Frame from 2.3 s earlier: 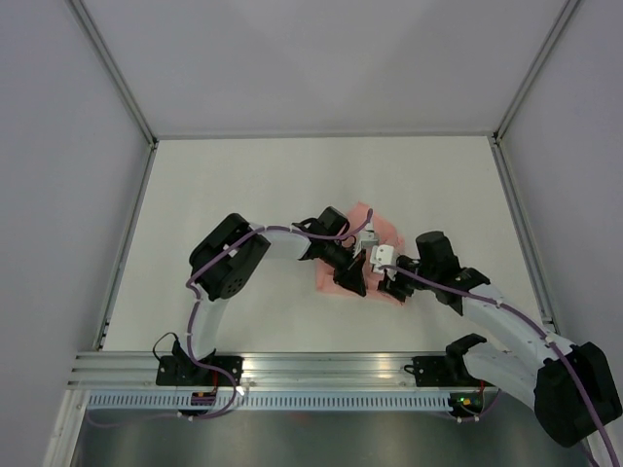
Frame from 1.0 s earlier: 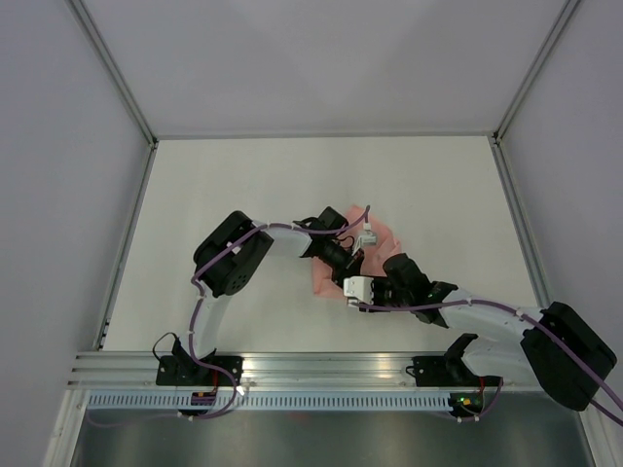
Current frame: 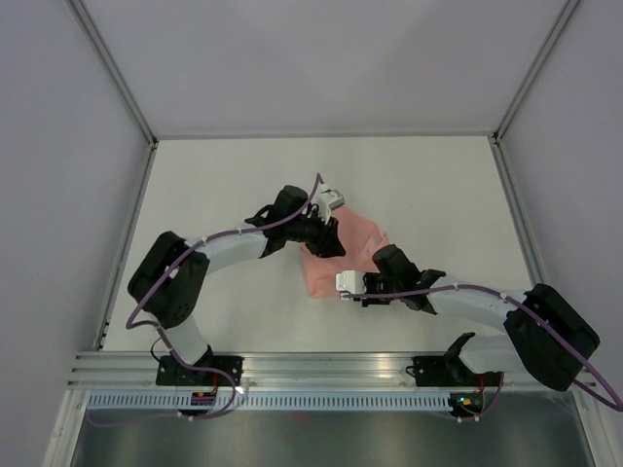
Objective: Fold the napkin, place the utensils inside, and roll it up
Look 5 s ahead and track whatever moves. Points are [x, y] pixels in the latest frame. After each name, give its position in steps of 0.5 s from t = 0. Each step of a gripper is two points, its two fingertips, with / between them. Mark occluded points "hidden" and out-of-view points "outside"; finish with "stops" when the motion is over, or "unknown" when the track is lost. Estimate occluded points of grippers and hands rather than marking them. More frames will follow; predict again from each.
pink cloth napkin: [345, 260] [333, 259] [333, 255] [340, 254] [345, 258] [346, 259] [347, 260] [345, 258] [335, 254] stops
robot's left gripper: [340, 248]/[345, 252] [286, 192]/[304, 197] [261, 185]/[287, 193] [311, 220]/[331, 241] [334, 263]/[344, 291] [342, 271]/[345, 297] [345, 275]/[347, 291] [351, 288]/[351, 288] stops
robot's right gripper: [361, 293]/[361, 291] [353, 293]/[353, 291] [348, 289]/[348, 287] [349, 288]/[349, 287] [351, 289]/[351, 289] [352, 290]/[352, 290] [353, 291]/[353, 290] [355, 291]/[356, 290] [356, 276]/[357, 274] [370, 237]/[375, 230] [367, 247]/[371, 240]

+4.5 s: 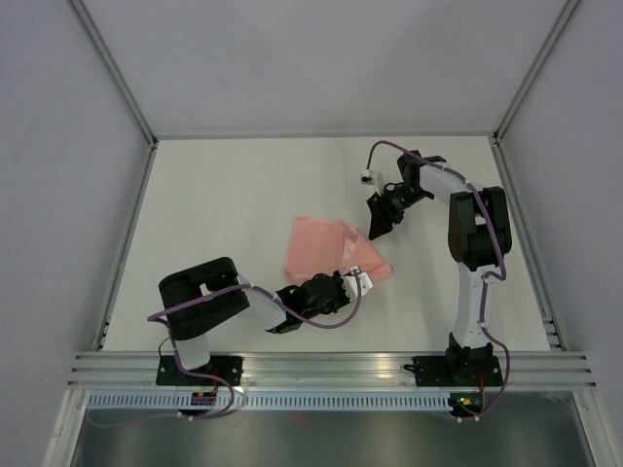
robot's right gripper: [370, 238]/[375, 231] [366, 247]/[371, 240] [365, 248]/[366, 246] [367, 251]/[367, 251] [368, 251]/[368, 251] [370, 243]/[377, 239] [388, 253]/[391, 238] [377, 294]/[375, 274] [368, 287]/[366, 269] [358, 292]/[353, 277] [352, 287]/[349, 281]

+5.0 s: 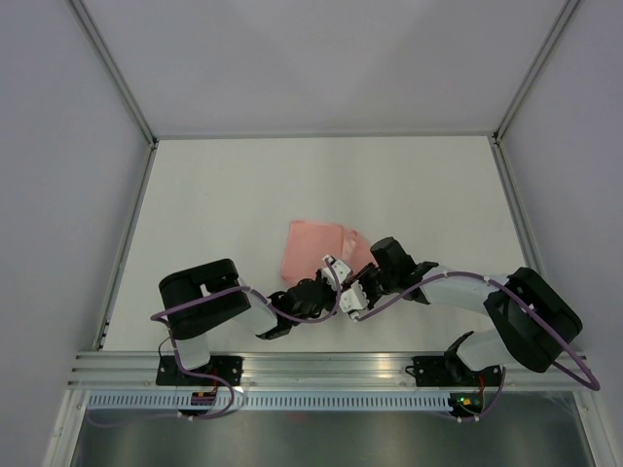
pink cloth napkin: [326, 255] [318, 258] [313, 258] [312, 256] [333, 244] [341, 243] [363, 263] [366, 267] [368, 267] stops
robot's left gripper: [350, 288]/[350, 288] [335, 283]/[343, 289] [317, 273]/[336, 285] [302, 258]/[324, 269] [281, 216]/[307, 222] [275, 197]/[300, 207] [328, 241]/[344, 265] [344, 273]/[348, 300] [355, 276]/[356, 298] [360, 284]/[361, 296] [362, 287]/[363, 292]
robot's right gripper: [353, 287]/[349, 280] [348, 285]/[345, 282] [345, 284]/[343, 281] [344, 279]/[342, 276] [353, 269]/[353, 265] [354, 271]/[354, 268] [363, 294]/[364, 294] [365, 295]/[365, 294] [367, 295]/[368, 295] stops

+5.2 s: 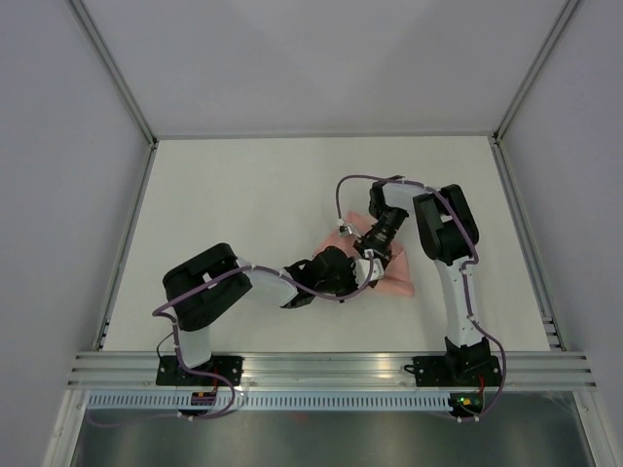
robot's left gripper: [364, 285]/[365, 289] [364, 288]/[365, 290] [367, 288]/[367, 290] [368, 288]/[369, 290] [367, 287]/[368, 288] [354, 272]/[360, 280] [342, 268]/[350, 278] [336, 251]/[347, 269] [357, 262]/[362, 285] [365, 274]/[367, 283] [368, 279]/[369, 285]
robot's right gripper: [371, 285]/[371, 284] [394, 247]/[394, 241] [398, 275]/[398, 259] [387, 295]/[385, 276] [384, 292]/[384, 285] [376, 283]/[376, 280] stops

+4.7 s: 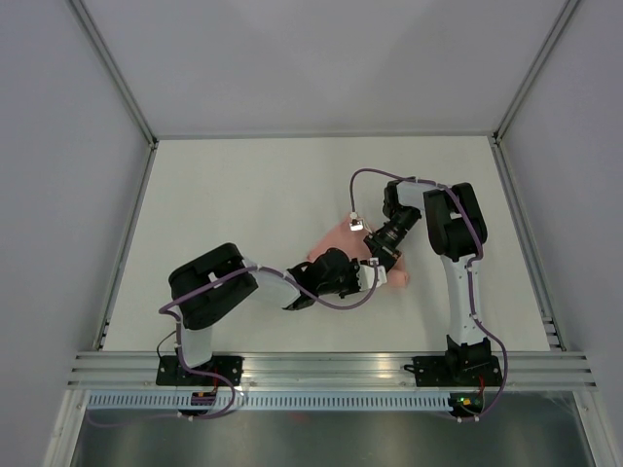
pink cloth napkin: [357, 257] [359, 259] [358, 260] [356, 263] [353, 265] [349, 266] [343, 259] [349, 260] [355, 263] [357, 264] [357, 267]
robot's left gripper: [366, 276]/[367, 282] [368, 278]/[370, 284] [367, 278]/[369, 282] [368, 283]/[369, 286] [368, 284]/[368, 287] [350, 266]/[355, 272] [318, 223]/[327, 228] [302, 222]/[312, 227] [334, 254]/[344, 272] [348, 262]/[355, 285] [358, 277]/[360, 286]
robot's right gripper: [375, 282]/[376, 281] [378, 276]/[378, 272] [388, 245]/[392, 234] [381, 292]/[381, 274] [378, 287]/[378, 282] [375, 282]/[374, 278] [369, 278]/[369, 275] [366, 278]/[366, 276] [367, 283]/[368, 282] stops

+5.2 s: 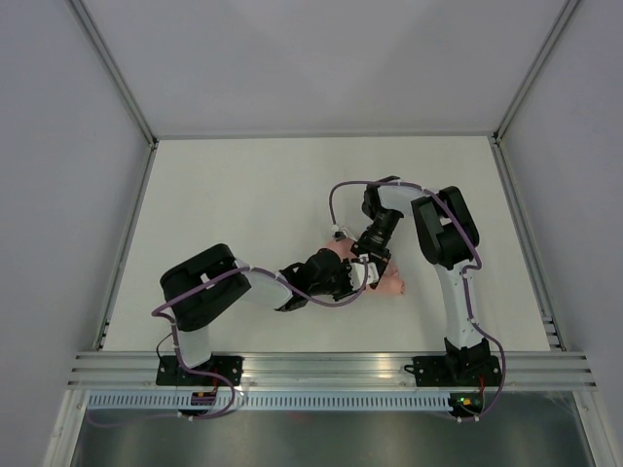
robot's left gripper: [359, 277]/[362, 287] [362, 278]/[365, 286] [360, 277]/[362, 282] [362, 278]/[364, 281] [363, 278]/[364, 281] [361, 276]/[362, 279] [346, 265]/[351, 270] [307, 219]/[316, 223] [309, 222]/[325, 233] [338, 256]/[349, 274] [355, 275]/[361, 296]
robot's right gripper: [372, 287]/[372, 286] [371, 264]/[373, 258] [390, 250]/[393, 238] [376, 292]/[374, 271] [370, 285]/[368, 264] [366, 276]/[366, 271] [365, 275]/[364, 271] [366, 274]/[366, 270] [367, 275]/[366, 273] [370, 284]/[370, 282] [371, 285]/[371, 283]

